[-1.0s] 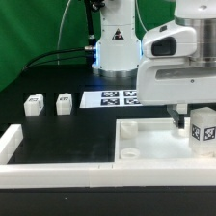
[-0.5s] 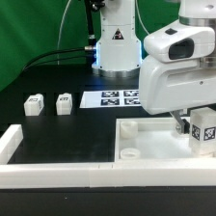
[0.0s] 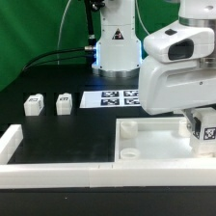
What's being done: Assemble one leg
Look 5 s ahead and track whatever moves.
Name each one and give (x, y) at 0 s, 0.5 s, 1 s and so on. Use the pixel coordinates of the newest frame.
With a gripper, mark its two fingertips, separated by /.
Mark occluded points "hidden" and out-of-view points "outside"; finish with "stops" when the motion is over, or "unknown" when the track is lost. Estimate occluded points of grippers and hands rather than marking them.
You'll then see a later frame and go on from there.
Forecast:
white table leg with tags: (204, 132) (204, 132) (204, 133) (204, 133) (204, 133) (204, 133) (204, 133) (204, 133) (203, 133) (200, 133) (200, 133)
gripper: (198, 131)/outside (198, 131)/outside (196, 130)/outside (197, 128)/(213, 134) (201, 128)/(211, 136) (194, 124)/outside (187, 127)/outside (180, 132)/outside (180, 134)/outside (190, 132)/(209, 129) (190, 131)/(210, 131)

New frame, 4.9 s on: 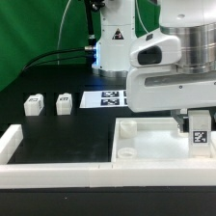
white table leg with tags: (200, 133) (200, 133) (202, 133) (203, 134) stops
gripper: (190, 132)/(210, 130) (193, 130)/(211, 133) (199, 128)/(211, 136) (203, 128)/(211, 137) (196, 123)/outside (188, 126)/outside (185, 131)/outside (187, 132)/outside (195, 131)/(214, 130) (196, 129)/(214, 132) (200, 128)/(214, 135)

